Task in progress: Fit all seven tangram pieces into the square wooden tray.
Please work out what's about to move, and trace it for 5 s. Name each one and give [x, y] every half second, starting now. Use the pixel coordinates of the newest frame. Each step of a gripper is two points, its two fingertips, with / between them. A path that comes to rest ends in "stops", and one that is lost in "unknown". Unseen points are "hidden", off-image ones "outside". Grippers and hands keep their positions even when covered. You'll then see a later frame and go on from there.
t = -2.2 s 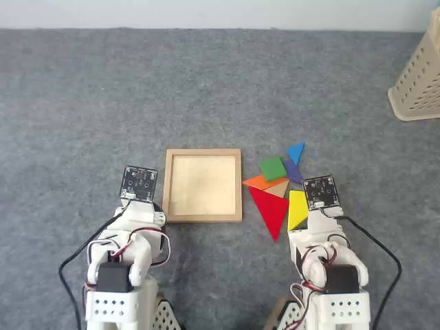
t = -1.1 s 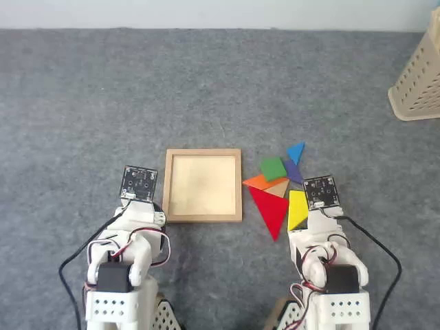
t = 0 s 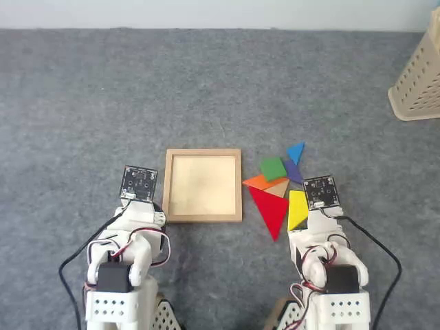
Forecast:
large yellow triangle: [302, 205] [302, 205] [302, 205] [302, 205] [302, 205] [304, 204] [311, 202] [319, 200] [323, 197] [323, 196] [326, 194]
right gripper: [313, 210]/[318, 209] [313, 210]/[318, 209] [319, 208]/[324, 208] [321, 207]/[327, 206] [314, 193]/[321, 191] [305, 176]/[317, 175] [306, 184]/[322, 181] [306, 192]/[328, 188] [307, 193]/[332, 190] [306, 190]/[333, 190] [310, 190]/[336, 188]

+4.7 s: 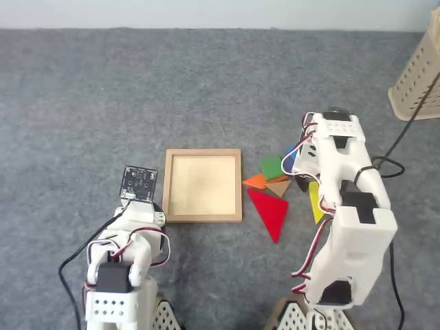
large yellow triangle: [323, 195] [329, 192] [330, 190] [330, 188] [329, 188] [330, 188] [332, 189] [332, 187] [313, 178] [266, 143] [285, 148]
right gripper: [306, 192]/[333, 190] [313, 188]/[338, 187] [314, 182]/[339, 184] [314, 178]/[339, 183] [313, 175]/[337, 184] [312, 177]/[337, 183] [313, 181]/[337, 181] [314, 183]/[336, 179] [300, 175]/[317, 170] [245, 157]/[260, 146] [268, 151]/[283, 140]

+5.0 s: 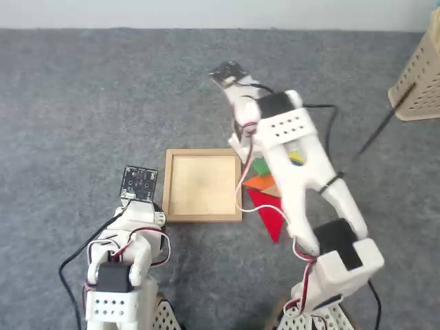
large yellow triangle: [285, 148] [308, 146] [297, 144] [287, 142] [293, 141] [294, 142] [290, 146] [270, 154] [228, 160] [218, 162] [213, 162]
green square: [265, 164] [265, 164] [265, 164] [265, 164] [265, 164] [265, 164] [261, 167] [253, 171] stops
right gripper: [268, 151]/[283, 140] [294, 151]/[309, 140] [284, 150]/[299, 139] [274, 149]/[288, 138] [281, 148]/[296, 136] [283, 149]/[297, 138] [281, 152]/[296, 140] [263, 160]/[277, 148] [221, 170]/[233, 155] [215, 172]/[225, 156] [216, 172]/[227, 158]

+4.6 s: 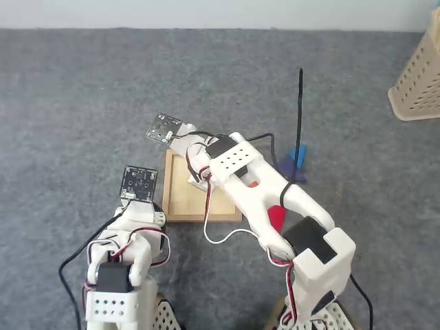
square wooden tray: [203, 186] [203, 186] [203, 186] [203, 186] [203, 186] [203, 186] [203, 186] [203, 186] [204, 186] [206, 186] [214, 185]
large yellow triangle: [217, 162] [212, 162] [208, 161] [199, 171] [199, 171] [201, 169] [202, 167] [204, 164] [205, 164] [206, 165] [213, 164]
large red triangle: [270, 212] [270, 212] [270, 212] [270, 212] [270, 212] [270, 212] [270, 212] [270, 212] [272, 213] [274, 214] [280, 217]
green square: [253, 171] [253, 171] [253, 171] [253, 171] [253, 171] [253, 171] [253, 171] [254, 171] [256, 169] [259, 167] [266, 164]
right gripper: [213, 173]/[223, 157] [216, 172]/[228, 158] [219, 171]/[232, 159] [217, 176]/[230, 164] [217, 177]/[230, 164] [220, 179]/[232, 167] [224, 181]/[234, 171] [228, 184]/[237, 174] [232, 183]/[241, 174] [236, 181]/[245, 174] [248, 181]/[257, 174]

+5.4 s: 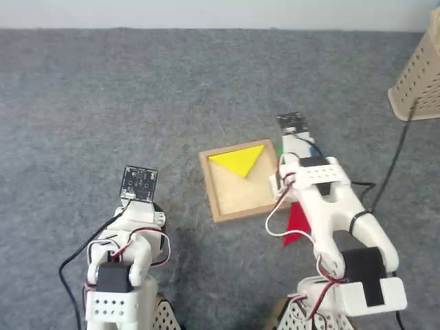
large yellow triangle: [239, 159] [248, 160] [246, 163] stops
green square: [288, 154] [296, 155] [296, 155] [296, 155] [296, 155] [296, 154] [295, 153] [295, 152] [295, 151] stops
purple triangle: hidden hidden [313, 170] hidden hidden hidden hidden hidden [301, 166] [301, 166] hidden
right gripper: [283, 174]/[293, 171] [285, 176]/[295, 173] [283, 179]/[292, 175] [292, 177]/[301, 171] [303, 179]/[312, 170] [308, 179]/[317, 171] [309, 176]/[319, 168] [309, 176]/[320, 169] [307, 186]/[316, 175] [310, 187]/[321, 176] [308, 180]/[321, 172]

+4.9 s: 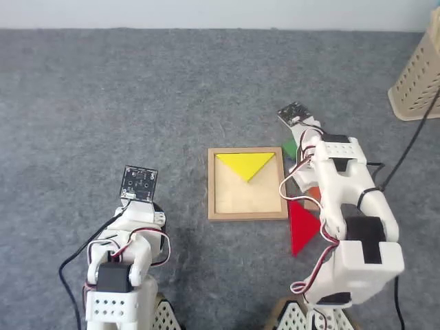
large red triangle: [302, 225] [302, 225] [302, 225] [302, 225] [302, 225] [302, 225] [309, 224] [322, 221] [333, 217] [336, 208] [333, 206]
orange parallelogram: [318, 193] [307, 192] [306, 193] [321, 195] hidden hidden hidden hidden hidden hidden [334, 191]
small tan triangle: [312, 202] hidden hidden [310, 201] hidden hidden hidden hidden [314, 186] stops
right gripper: [312, 182]/[324, 175] [292, 171]/[305, 163] [288, 169]/[302, 161] [312, 178]/[326, 171] [320, 182]/[333, 176] [299, 198]/[312, 189] [296, 208]/[310, 200] [311, 208]/[326, 201] [324, 209]/[339, 203] [331, 211]/[345, 204] [338, 212]/[353, 208]

